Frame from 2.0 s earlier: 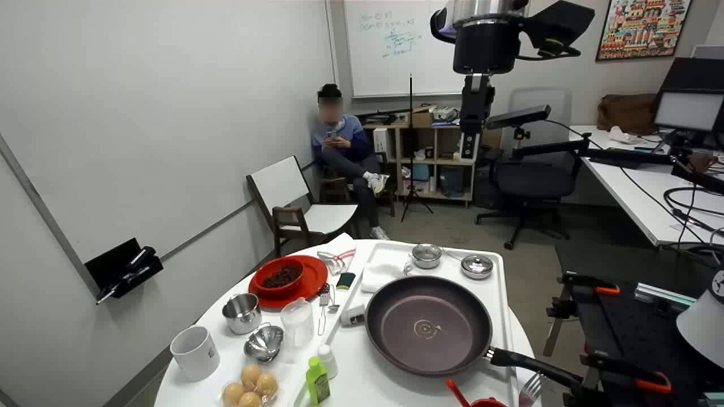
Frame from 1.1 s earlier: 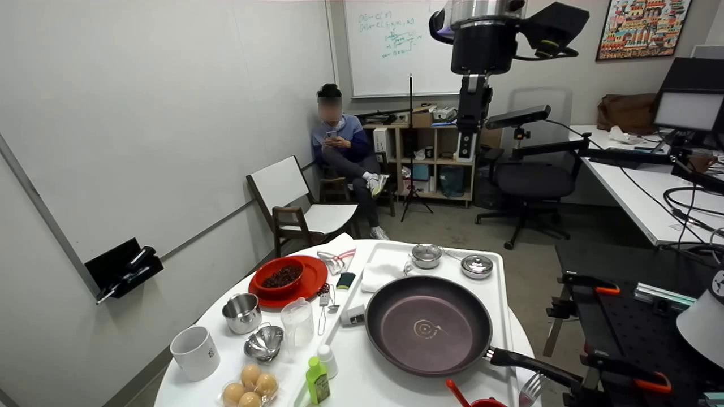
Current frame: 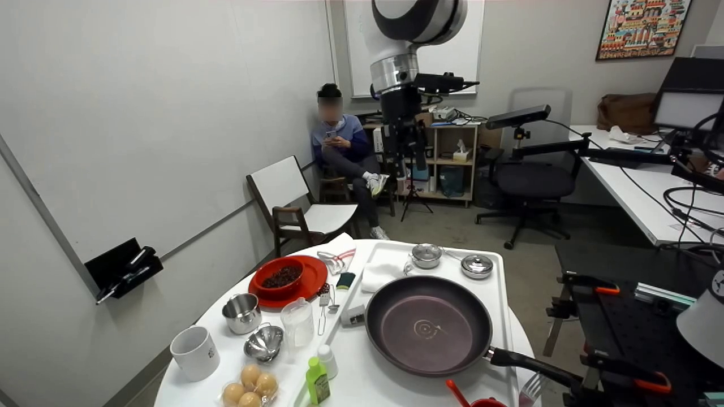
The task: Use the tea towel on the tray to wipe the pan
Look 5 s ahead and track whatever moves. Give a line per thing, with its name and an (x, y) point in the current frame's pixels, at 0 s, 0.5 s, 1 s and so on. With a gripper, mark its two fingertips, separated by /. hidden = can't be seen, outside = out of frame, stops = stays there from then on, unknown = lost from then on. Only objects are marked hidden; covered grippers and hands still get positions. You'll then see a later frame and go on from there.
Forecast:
gripper: (422, 170)/(404, 179) (408, 160)/(395, 175) (395, 156)/(379, 170) (387, 164)/(372, 178) (392, 188)/(383, 203) (389, 200)/(381, 217) (387, 199)/(379, 216) (396, 228)/(391, 246) (394, 244)/(389, 263) (390, 253)/(385, 272) (390, 262)/(387, 279)

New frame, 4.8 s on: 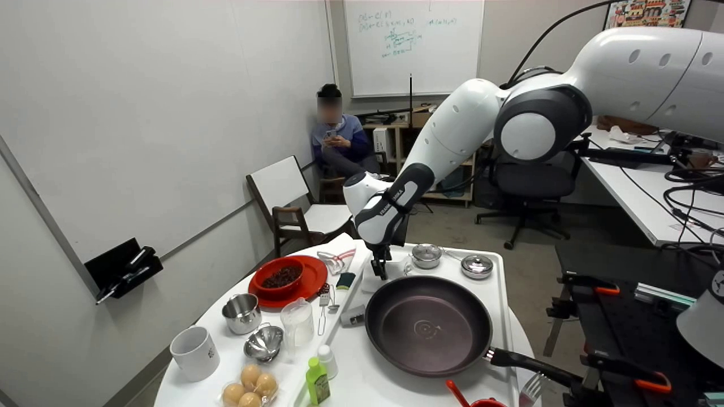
white tea towel: (385, 270) (383, 272) (376, 267) (369, 261) (365, 256) (382, 273) (399, 296) (395, 304) (391, 308) (395, 311) (399, 325)
gripper: (390, 258)/(386, 277) (390, 266)/(388, 277) (386, 265)/(385, 269) (371, 254)/(370, 257) (365, 247)/(364, 250) (385, 263)/(385, 266) (400, 286)/(402, 289) (389, 299)/(390, 304) (389, 300)/(390, 305) (394, 301)/(395, 306) (397, 322)/(398, 327)

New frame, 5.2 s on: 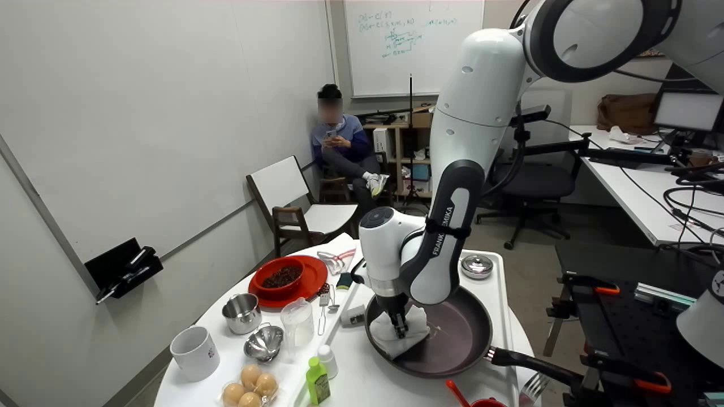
white tea towel: (400, 330) (412, 342) (428, 333) (445, 323) (446, 313) (443, 315) (442, 326) (445, 337) (441, 345) (420, 345) (402, 337)
gripper: (398, 329)/(400, 334) (410, 342)/(413, 347) (430, 340)/(433, 344) (444, 319)/(448, 323) (441, 304)/(444, 308) (439, 308)/(442, 312) (438, 320)/(442, 324) (442, 331)/(446, 336) (440, 341)/(445, 345) (414, 346)/(419, 351) (395, 335)/(399, 340)

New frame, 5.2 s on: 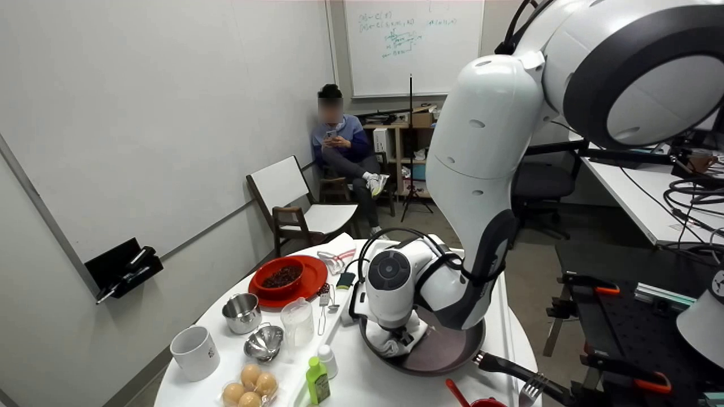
white tea towel: (395, 333) (387, 322) (390, 308) (407, 301) (426, 303) (445, 319) (453, 335) (447, 342) (430, 343) (407, 342) (393, 327)
gripper: (390, 329)/(393, 333) (384, 316)/(387, 321) (388, 298)/(391, 302) (405, 292)/(409, 296) (424, 296)/(428, 300) (441, 311)/(446, 314) (449, 329)/(454, 332) (449, 341)/(454, 345) (423, 344)/(428, 348) (402, 338)/(407, 342) (385, 320)/(389, 325)

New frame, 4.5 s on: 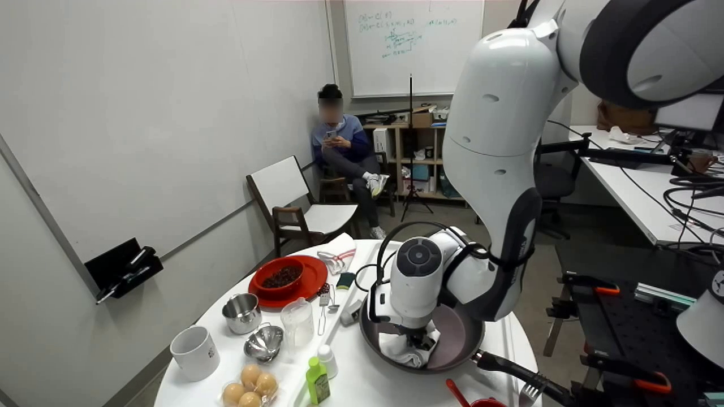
white tea towel: (408, 343) (394, 328) (381, 313) (386, 302) (397, 299) (410, 307) (423, 319) (432, 331) (436, 343) (435, 336) (432, 312)
gripper: (404, 339)/(408, 343) (386, 321)/(389, 326) (380, 303)/(383, 308) (385, 291)/(388, 296) (397, 289)/(399, 293) (413, 291)/(416, 295) (424, 304)/(429, 308) (428, 321)/(433, 325) (431, 335)/(437, 339) (434, 334)/(440, 337) (430, 299)/(435, 303)

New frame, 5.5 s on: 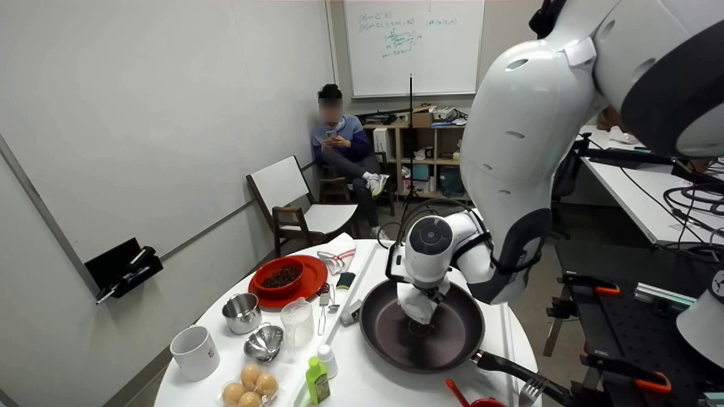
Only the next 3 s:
white tea towel: (420, 300) (401, 291) (393, 301) (399, 355) (404, 398) stops
gripper: (419, 288)/(423, 292) (399, 277)/(401, 282) (389, 287)/(392, 292) (392, 343)/(396, 349) (404, 387)/(409, 394) (407, 395)/(413, 401) (400, 381)/(414, 398)

